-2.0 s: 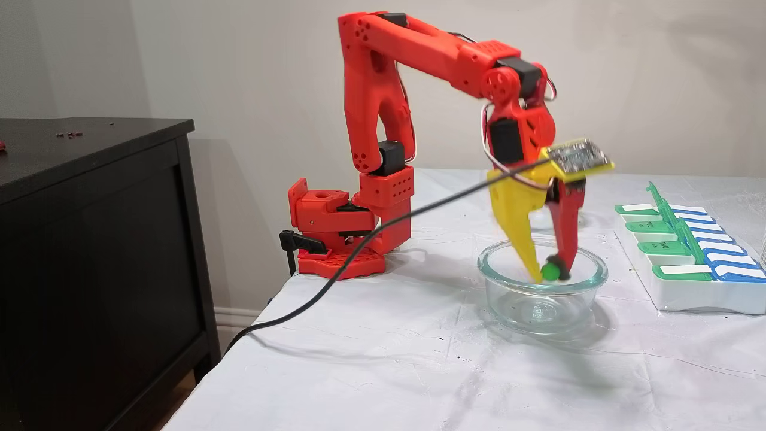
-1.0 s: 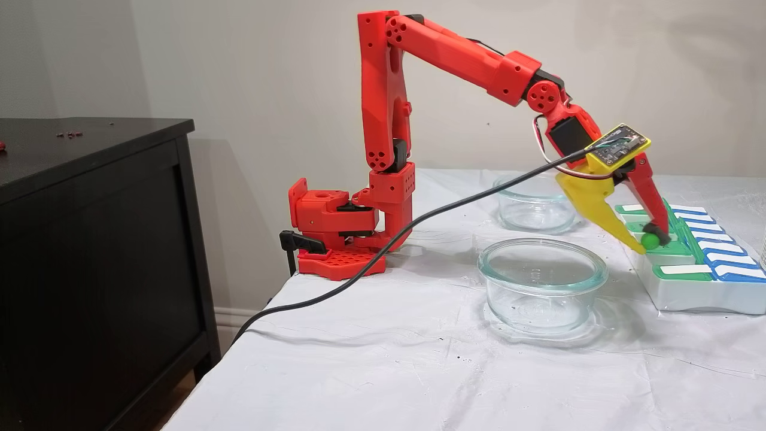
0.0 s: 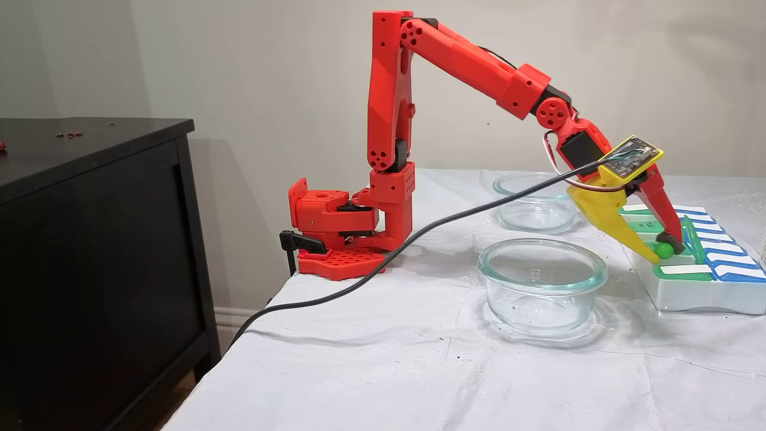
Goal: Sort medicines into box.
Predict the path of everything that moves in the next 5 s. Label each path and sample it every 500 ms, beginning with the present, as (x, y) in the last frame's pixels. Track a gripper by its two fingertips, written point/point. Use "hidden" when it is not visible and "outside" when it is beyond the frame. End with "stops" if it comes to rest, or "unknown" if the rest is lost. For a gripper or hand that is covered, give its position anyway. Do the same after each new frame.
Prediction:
green pillbox lid: hidden (657, 198) (656, 196) (656, 196) (656, 196) (656, 197) (656, 199) (647, 208) (642, 214) stops
yellow and red gripper: (657, 261)/(677, 250) (658, 262)/(699, 237) (644, 204)/(655, 196) (651, 131)/(657, 125) (648, 169)/(654, 164) (655, 177)/(662, 172) (659, 184)/(667, 179) (642, 203)/(649, 198) (628, 216)/(635, 212) (625, 218)/(632, 213) (631, 212)/(637, 206)

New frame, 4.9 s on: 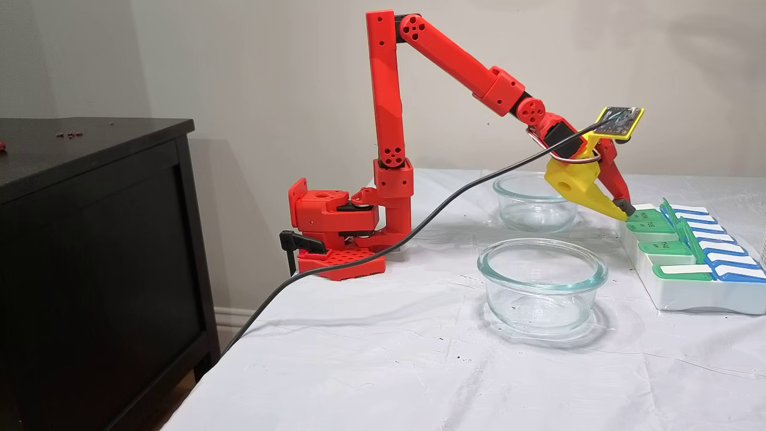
green pillbox lid: (669, 215) (669, 215) (669, 215) (664, 219) (655, 236) stops
green pillbox lid: (691, 239) (691, 239) (691, 239) (691, 239) (691, 239) (691, 239) (691, 239) (688, 241) (676, 251) (672, 255) (672, 256)
yellow and red gripper: (626, 219)/(632, 213) (662, 164)/(668, 158) (682, 196)/(689, 192) (667, 213)/(674, 208) (651, 231)/(659, 226) (671, 221)/(679, 216) (691, 211)/(699, 206) (702, 209)/(710, 203) (678, 236)/(686, 231) (668, 248)/(676, 243) (668, 251)/(676, 246)

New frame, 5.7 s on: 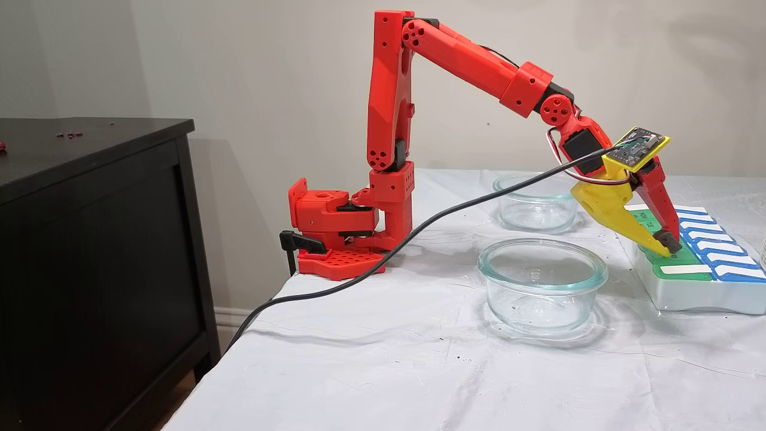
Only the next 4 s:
yellow and red gripper: (668, 255)/(676, 249) (663, 256)/(672, 250) (658, 257)/(667, 251) (612, 243)/(622, 238) (540, 220)/(549, 215) (492, 229)/(500, 225) (466, 254)/(474, 250) stops

